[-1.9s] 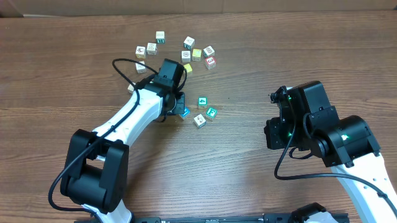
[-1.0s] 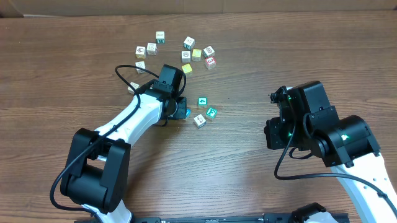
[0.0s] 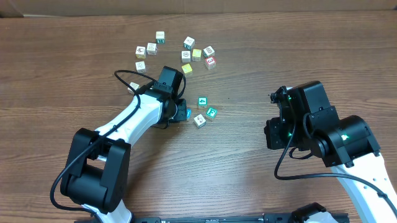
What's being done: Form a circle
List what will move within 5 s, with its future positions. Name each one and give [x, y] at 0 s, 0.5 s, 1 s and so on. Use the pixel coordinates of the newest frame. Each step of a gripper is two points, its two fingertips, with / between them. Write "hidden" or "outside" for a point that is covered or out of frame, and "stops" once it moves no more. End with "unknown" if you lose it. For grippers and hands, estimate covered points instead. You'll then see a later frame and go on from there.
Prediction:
blue letter block: [187, 114] [188, 114] [188, 114] [189, 113] [190, 113] [192, 113] [194, 111] stops
robot's left gripper: [178, 116]/[178, 116] [180, 115]/[180, 115] [179, 119]/[179, 119] [181, 115]/[181, 115] [181, 119]/[181, 119] [186, 122]/[186, 122] [188, 118]/[188, 118] [185, 117]/[186, 117] [185, 111]/[185, 111] [183, 112]/[184, 112] [165, 96]/[165, 96]
robot's right gripper: [267, 131]/[267, 131] [267, 131]/[267, 131] [267, 132]/[267, 132] [267, 132]/[267, 132] [267, 132]/[267, 132] [267, 132]/[267, 132] [267, 132]/[267, 132] [267, 132]/[267, 132] [267, 132]/[267, 132] [267, 132]/[267, 132] [245, 115]/[245, 115]

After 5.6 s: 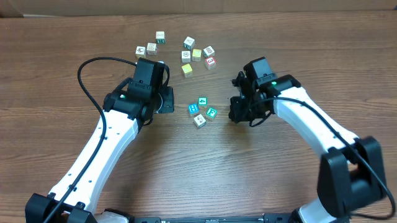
robot's left gripper: [163, 99]/[164, 99] [164, 99]/[164, 99] [164, 99]/[164, 99] [164, 99]/[164, 99] [164, 99]/[164, 99] [164, 99]/[164, 99] [164, 101]/[164, 101] [151, 115]/[151, 115] [137, 117]/[172, 120] [143, 117]/[176, 119] [104, 117]/[143, 122]
robot's right gripper: [230, 117]/[230, 117] [225, 117]/[225, 117] [223, 118]/[223, 118] [220, 115]/[220, 115] [216, 116]/[216, 116] [217, 125]/[217, 125] [218, 134]/[218, 134] [250, 125]/[250, 125] [263, 147]/[296, 139] stops

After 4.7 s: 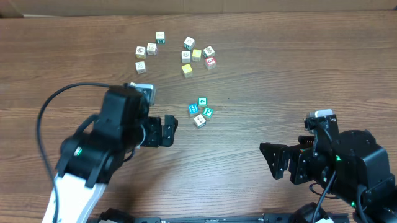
robot's left gripper: [140, 121]/[174, 123] [99, 129]/[136, 132] [118, 131]/[150, 137] [121, 131]/[152, 137] stops
robot's right gripper: [262, 147]/[296, 139] [262, 147]/[296, 139] [262, 147]/[296, 139] [262, 147]/[296, 139] [262, 147]/[296, 139] [264, 150]/[298, 142] [274, 126]/[308, 119] [261, 138]/[290, 128] [259, 138]/[286, 128] stops

